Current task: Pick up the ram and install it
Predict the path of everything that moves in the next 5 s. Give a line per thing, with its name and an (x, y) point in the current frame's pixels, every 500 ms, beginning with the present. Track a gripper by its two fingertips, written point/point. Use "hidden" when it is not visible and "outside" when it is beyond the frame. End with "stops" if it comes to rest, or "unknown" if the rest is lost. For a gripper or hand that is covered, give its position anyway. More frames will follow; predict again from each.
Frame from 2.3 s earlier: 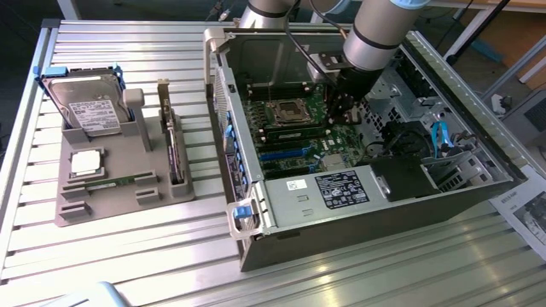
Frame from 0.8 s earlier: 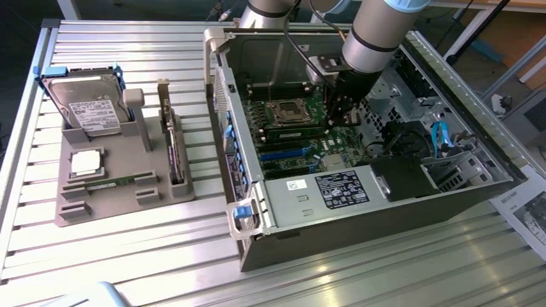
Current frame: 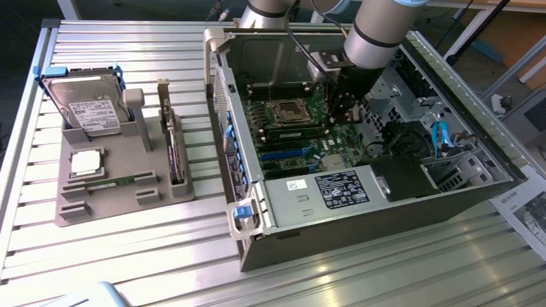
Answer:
black robot gripper: (326, 125)/(325, 123) (327, 123)/(326, 121) (327, 122)/(326, 119) (326, 122)/(325, 119) (322, 122)/(321, 119) (317, 122)/(316, 119) (313, 123)/(312, 120) (309, 123)/(308, 121) (305, 124)/(304, 121) stops

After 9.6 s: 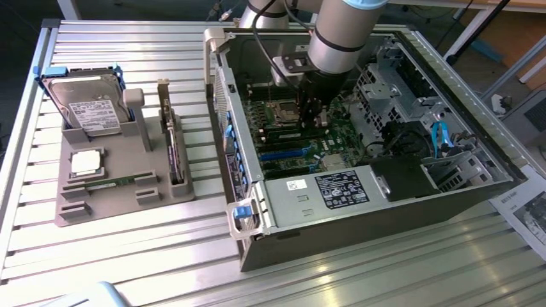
black robot gripper: (301, 131)/(300, 129) (301, 130)/(301, 127) (302, 129)/(301, 126) (302, 127)/(301, 124) (303, 124)/(302, 121) (300, 124)/(299, 121) (294, 124)/(293, 122) (284, 125)/(283, 123) (279, 126)/(278, 123) (275, 127)/(274, 124) (274, 127)/(273, 125)

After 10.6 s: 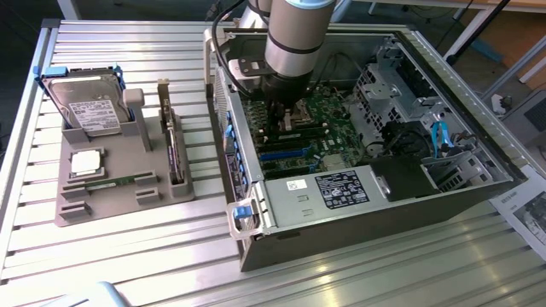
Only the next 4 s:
black robot gripper: (270, 134)/(270, 131) (270, 134)/(270, 131) (271, 132)/(270, 129) (271, 128)/(270, 125) (273, 121)/(272, 118) (275, 113)/(274, 111) (277, 110)/(276, 107) (278, 108)/(277, 105) (279, 106)/(278, 103)

